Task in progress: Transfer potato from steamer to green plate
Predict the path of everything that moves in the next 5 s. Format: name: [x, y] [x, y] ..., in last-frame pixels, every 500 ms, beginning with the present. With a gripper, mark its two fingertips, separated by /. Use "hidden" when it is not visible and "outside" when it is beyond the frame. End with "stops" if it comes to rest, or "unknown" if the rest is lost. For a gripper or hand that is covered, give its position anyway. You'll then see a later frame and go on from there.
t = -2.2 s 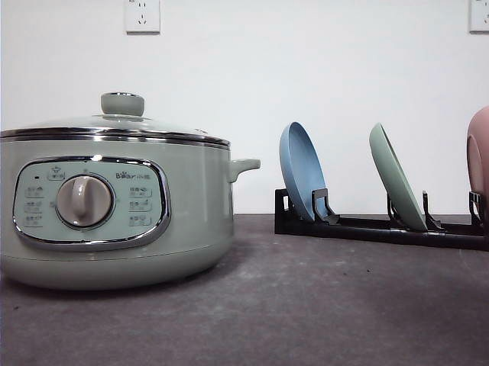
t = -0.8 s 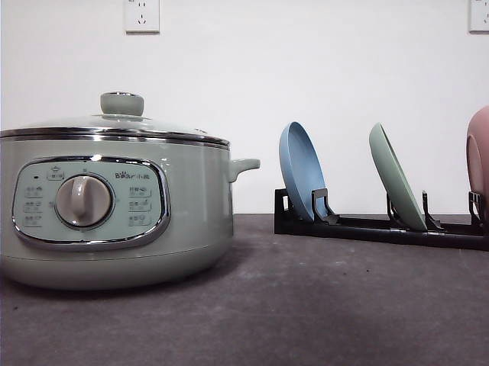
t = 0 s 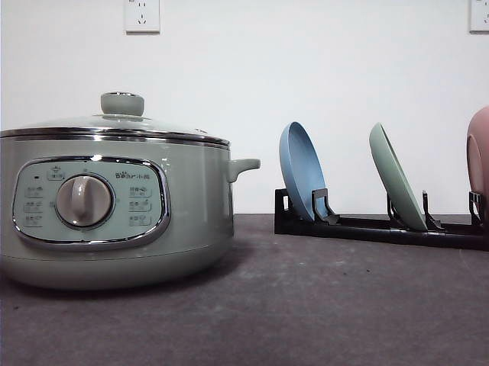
green plate: [398, 178] [398, 178] [398, 178] [398, 178] [398, 178] [398, 178] [397, 178] [397, 178] [389, 114] [396, 57] [389, 91]
right gripper: outside outside outside outside [367, 50]/[405, 67] [356, 99]/[394, 114] [357, 127]/[383, 134] [364, 139]/[373, 139] [363, 75]/[370, 74] [359, 12]/[366, 8] [349, 63]/[359, 54]

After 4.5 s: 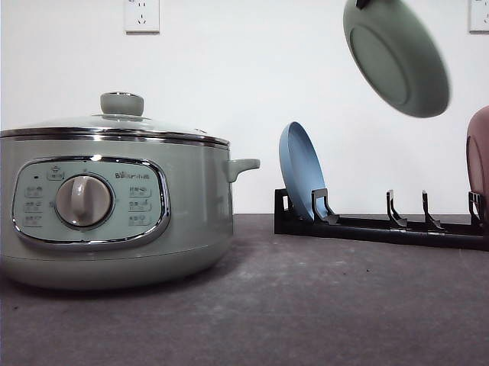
green plate: [397, 53] [389, 93] [384, 174] [381, 249] [377, 284] [376, 297] stops
left gripper: outside outside outside outside outside outside outside outside outside [64, 27]/[112, 16] [95, 97]/[150, 83]
right gripper: [359, 8]/[366, 4] [349, 67]/[359, 58] [346, 169]/[355, 159] [342, 265]/[349, 252] [319, 286]/[334, 268] [278, 206]/[306, 192] [235, 0]/[272, 21] outside outside outside outside

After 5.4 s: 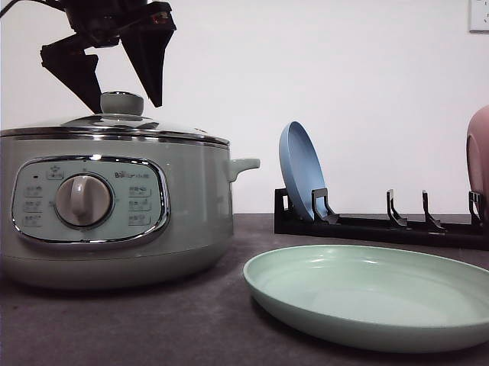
glass steamer lid: [116, 125] [116, 125] [116, 125] [111, 117] [83, 76] [32, 61] [25, 64] stops
left gripper: [101, 115]/[159, 106] [104, 115]/[148, 109] [107, 114]/[144, 111] [101, 104]/[138, 100] [64, 55]/[101, 50] [0, 34]/[11, 28] outside outside outside outside outside
right gripper: outside outside outside outside outside outside [218, 0]/[251, 20] [150, 21]/[195, 50] [102, 118]/[156, 136] [103, 169]/[159, 182] [108, 193]/[163, 202]

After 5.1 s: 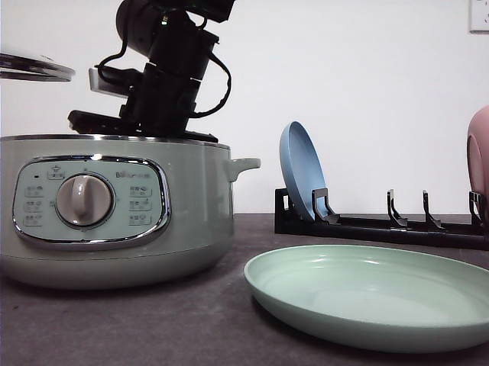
glass steamer lid: [24, 65] [24, 65] [24, 65] [27, 63] [30, 61] [35, 57] [43, 54] [57, 59] [79, 71] [100, 84] [110, 106]
orange-brown potato: hidden hidden [155, 59] hidden hidden [387, 90] [376, 203] [367, 252] [366, 260] [364, 267] [364, 269]
left gripper: outside outside outside outside outside [0, 32]/[19, 26] [4, 29]/[36, 24] [23, 35]/[61, 30] [53, 49]/[92, 44] [82, 63]/[122, 57] [96, 88]/[135, 83]
right gripper: [109, 197]/[164, 205] [119, 147]/[166, 151] [128, 71]/[174, 69] outside outside [353, 95]/[410, 94] [340, 203]/[397, 205] [332, 209]/[393, 218] [335, 139]/[403, 159] [338, 68]/[412, 99] [349, 48]/[425, 80]

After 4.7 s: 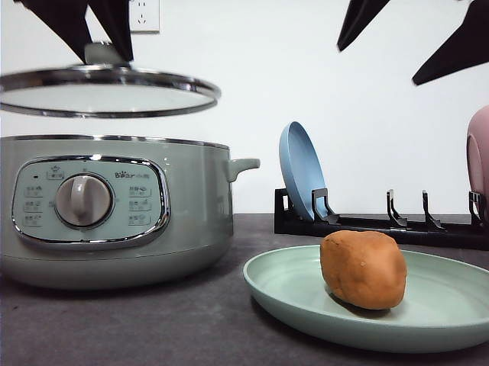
glass steamer lid: [106, 88] [112, 115] [115, 124] stops
left gripper: [90, 66]/[131, 61] [99, 98]/[138, 94] [107, 113]/[144, 108] [108, 114]/[144, 109] [106, 89]/[146, 81] [105, 65]/[148, 53] outside outside outside outside outside
right gripper: [339, 50]/[415, 83] [354, 47]/[429, 78] [354, 47]/[429, 78] [357, 52]/[433, 82] [356, 53]/[432, 84] [355, 54]/[431, 86] [355, 56]/[428, 94] [356, 58]/[425, 105] [382, 78]/[409, 96] [391, 84]/[398, 86] [389, 82]/[396, 85]

